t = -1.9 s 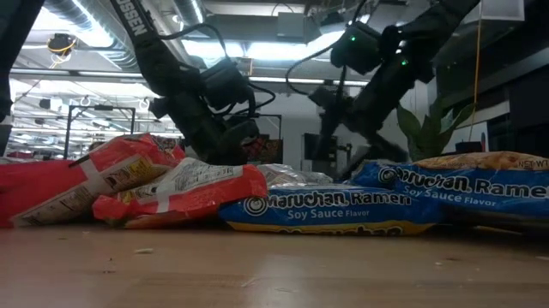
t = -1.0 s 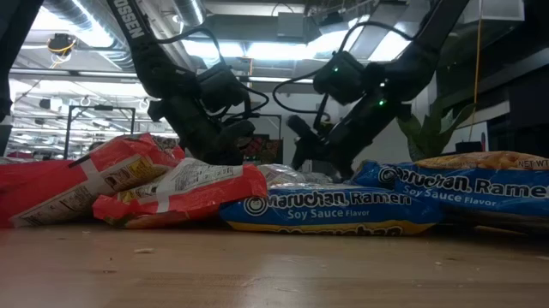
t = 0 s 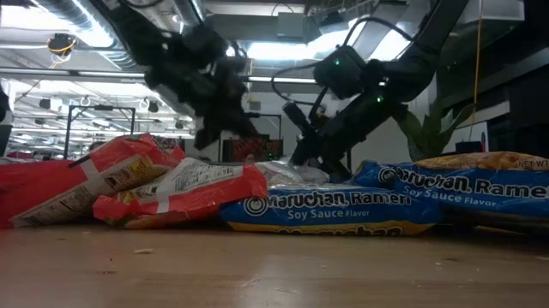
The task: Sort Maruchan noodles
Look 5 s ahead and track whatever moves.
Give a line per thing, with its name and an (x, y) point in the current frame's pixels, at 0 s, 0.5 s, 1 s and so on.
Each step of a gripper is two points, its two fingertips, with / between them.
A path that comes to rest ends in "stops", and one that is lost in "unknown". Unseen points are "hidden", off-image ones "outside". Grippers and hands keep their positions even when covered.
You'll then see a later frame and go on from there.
red ramen packet: (287, 175) (304, 101) (369, 24) hidden hidden hidden hidden hidden hidden hidden hidden
robot's left gripper: (256, 129)/(256, 129) (244, 45)/(244, 45) (235, 31)/(235, 31) (234, 36)/(234, 36) (231, 49)/(231, 49) (230, 51)/(230, 51) (229, 52)/(229, 52) (229, 52)/(229, 52) (230, 52)/(230, 52) (228, 50)/(228, 50) (236, 70)/(236, 70)
robot's right gripper: (280, 178)/(283, 182) (298, 101)/(300, 105) (396, 10)/(399, 16) outside outside outside outside outside outside outside (437, 46)/(459, 52)

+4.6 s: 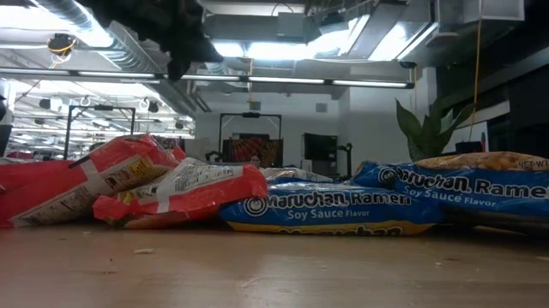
blue ramen packet: (396, 180) (396, 180) (396, 180) (396, 180) (396, 180) (396, 180) (392, 181) (386, 183) (376, 182) (369, 162) (398, 121)
blue ramen packet: (290, 180) (290, 180) (290, 180) (290, 180) (290, 180) (284, 182) (280, 182) (278, 182) (276, 182) stops
blue ramen packet: (330, 210) (330, 210) (330, 210) (330, 210) (330, 210) (330, 210) (328, 209) (324, 209) (310, 208) (286, 210) (286, 210)
blue ramen packet: (476, 188) (476, 188) (476, 188) (476, 188) (476, 188) (476, 188) (477, 189) (478, 189) (478, 198) (485, 215) (485, 215)
red ramen packet: (182, 195) (182, 195) (182, 195) (182, 195) (182, 195) (182, 195) (180, 195) (177, 194) (161, 194) (135, 194) (135, 194)
red ramen packet: (88, 181) (88, 181) (88, 181) (88, 181) (88, 181) (88, 181) (88, 181) (88, 181) (80, 180) (62, 179) (62, 179)
robot's left gripper: (222, 59)/(222, 59) (247, 71)/(247, 71) (309, 65)/(306, 53) (336, 126)/(335, 117) (346, 152)/(347, 151) (341, 178)/(341, 177) (336, 182)/(337, 181) (335, 183)/(336, 182) (334, 182)/(335, 181) (324, 131)/(324, 130) (305, 48)/(306, 47)
robot's right gripper: outside (439, 55)/(463, 61) (441, 81)/(471, 96) (428, 128)/(461, 147) (421, 127)/(453, 147) (410, 144)/(444, 165) (411, 169)/(450, 189) (390, 181)/(429, 205) (392, 184)/(416, 199) (376, 157)/(386, 164) (424, 100)/(433, 104)

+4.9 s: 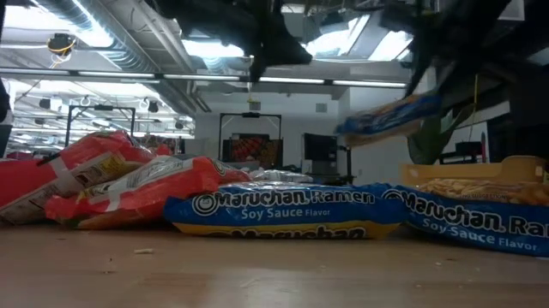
blue ramen packet: (389, 120) (438, 128) (482, 137) (496, 143) (476, 149) (463, 162) (463, 173) hidden hidden hidden hidden
robot's left gripper: (309, 57)/(309, 56) (304, 45)/(304, 44) (304, 44)/(304, 43) (304, 44)/(304, 43) (303, 45)/(303, 43) (302, 47)/(302, 45) (302, 47)/(302, 45) (302, 47)/(302, 46) (301, 49)/(301, 48) (299, 54)/(300, 53) (298, 63)/(298, 62)
robot's right gripper: (406, 105)/(415, 110) (458, 105)/(468, 107) (495, 130)/(506, 130) (518, 128)/(531, 127) (463, 140)/(473, 140) (454, 146)/(465, 146) (445, 146)/(470, 146) (478, 158)/(495, 153) (490, 158)/(495, 155) (499, 181)/(499, 181) (490, 191)/(490, 191)

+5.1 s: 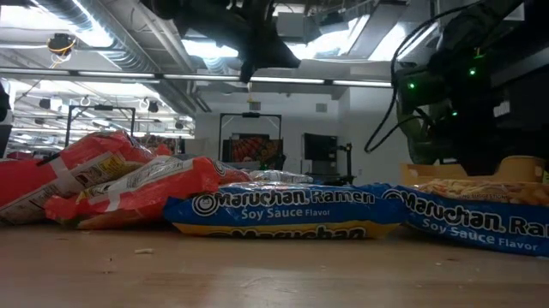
blue ramen packet: (273, 181) (273, 181) (273, 181) (274, 180) (276, 179) (276, 179) (274, 181) (270, 179) (285, 156) (337, 132) (396, 139)
robot's left gripper: (298, 61)/(298, 60) (295, 60)/(295, 58) (233, 127)/(233, 127) (240, 165)/(240, 165) (233, 200)/(233, 200) (232, 202)/(232, 202) (231, 203)/(231, 203) (233, 187)/(233, 187) (244, 122)/(244, 122) (242, 100)/(242, 100) (242, 101)/(242, 101)
robot's right gripper: (480, 192)/(480, 192) (456, 169)/(456, 169) (348, 115)/(361, 126) (317, 138)/(342, 157) (309, 128)/(333, 151) (278, 153)/(301, 178) (264, 173)/(286, 200) (269, 181)/(275, 188) (278, 149)/(279, 149) (371, 115)/(371, 115) (454, 120)/(454, 120)

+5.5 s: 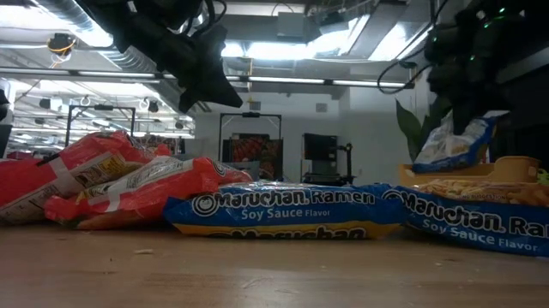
blue ramen packet: (455, 145) (454, 154) (453, 166) (453, 169) (453, 170) (451, 170) stops
robot's left gripper: (241, 103)/(241, 103) (240, 105)/(240, 105) (239, 106)/(239, 106) (239, 106)/(239, 106) (239, 106)/(239, 106) (239, 106)/(239, 106) (240, 105)/(240, 105) (240, 105)/(240, 105) (241, 104)/(241, 104) (250, 48)/(250, 48) (296, 51)/(296, 51)
robot's right gripper: (457, 136)/(457, 136) (452, 145)/(453, 145) (452, 146)/(461, 148) (470, 147)/(479, 145) (472, 156)/(474, 156) (457, 156)/(457, 156) (452, 151)/(452, 151) (452, 156)/(452, 156) (439, 145)/(439, 145) (436, 81)/(437, 82) (485, 73)/(499, 92)

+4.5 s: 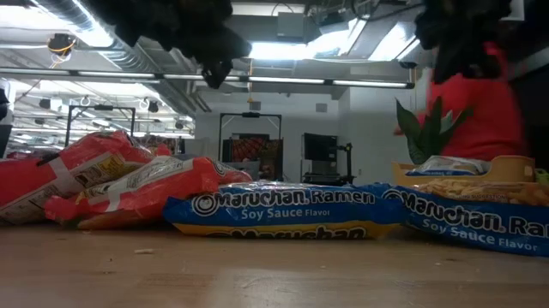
blue ramen packet: (286, 210) (286, 210) (286, 210) (278, 205) (265, 205) (262, 205) (262, 205) (262, 205) (261, 205) (242, 204) (245, 204)
blue ramen packet: (485, 215) (485, 215) (485, 215) (466, 216) (424, 212) (415, 211) (414, 211) (412, 211) (406, 210) (397, 207) (382, 185)
red ramen packet: (135, 194) (135, 194) (135, 194) (130, 193) (115, 192) (112, 192) (112, 192) (112, 192) (112, 192) (101, 193) (101, 193)
red ramen packet: (62, 179) (62, 179) (62, 179) (55, 178) (42, 178) (39, 178) (39, 178) (39, 178) (39, 178) (33, 178) (33, 178)
robot's left gripper: (250, 48)/(250, 48) (296, 51)/(296, 51) (388, 131)/(388, 131) (355, 204)/(355, 204) (319, 221)/(319, 221) (314, 229)/(314, 229) (313, 231)/(313, 231) (314, 231)/(314, 231) (316, 229)/(316, 229) (317, 206)/(317, 206) (304, 115)/(304, 115)
robot's right gripper: (436, 81)/(437, 82) (485, 73)/(499, 92) (495, 97)/(507, 113) (483, 97)/(494, 112) (459, 96)/(474, 112) (455, 124)/(474, 139) (465, 176)/(500, 197) (451, 193)/(495, 229) (432, 190)/(457, 215) (444, 200)/(444, 201) (414, 150)/(414, 150)

